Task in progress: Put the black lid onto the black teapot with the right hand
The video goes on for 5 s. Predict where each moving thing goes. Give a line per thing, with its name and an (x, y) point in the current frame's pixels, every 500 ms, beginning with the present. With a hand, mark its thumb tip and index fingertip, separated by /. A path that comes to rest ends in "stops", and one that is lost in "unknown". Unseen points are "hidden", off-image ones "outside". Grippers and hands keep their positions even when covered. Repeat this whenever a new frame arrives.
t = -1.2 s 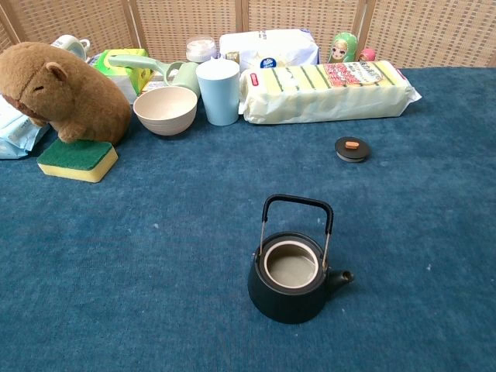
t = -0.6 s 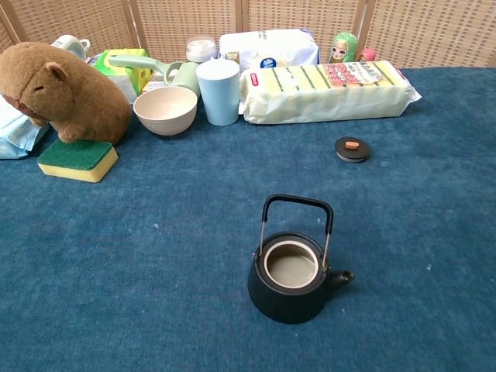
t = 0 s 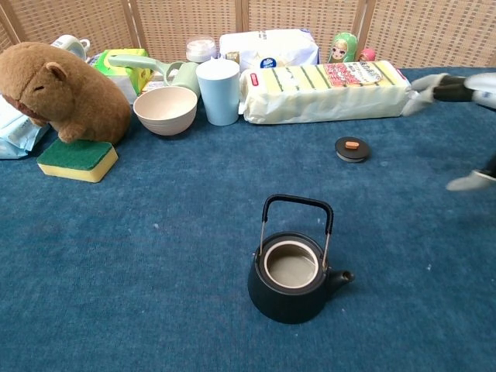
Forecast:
black lid with orange knob: (352, 149) (352, 149) (352, 149) (352, 149) (352, 149) (352, 149) (348, 146) (344, 131) (334, 164) (316, 213) (298, 249)
right robot hand: (447, 187)/(403, 113) (379, 164)/(356, 115) (363, 161)/(347, 122) (358, 164)/(344, 129) (357, 164)/(348, 136) (358, 164)/(350, 137) (355, 162)/(346, 134) (353, 149)/(338, 115) (351, 185)/(320, 144) (340, 237)/(296, 190) (323, 273)/(277, 225)

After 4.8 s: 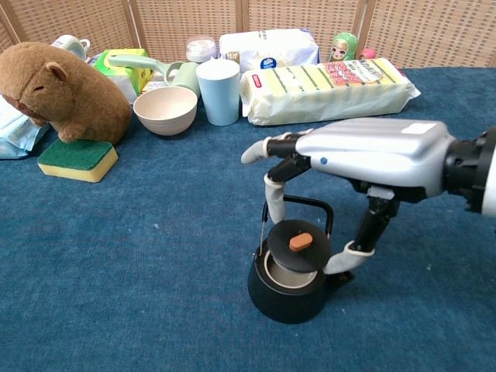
black lid with orange knob: (299, 246) (296, 253) (298, 253) (301, 251) (305, 257) (298, 260) stops
right robot hand: (325, 270)/(277, 222) (320, 276)/(276, 231) (322, 276)/(280, 230) (324, 273)/(282, 229) (329, 278)/(288, 235) (332, 273)/(285, 229) (333, 252)/(284, 204) (315, 263)/(266, 215) (322, 264)/(273, 219) (320, 253)/(271, 204) (339, 196)/(268, 104)

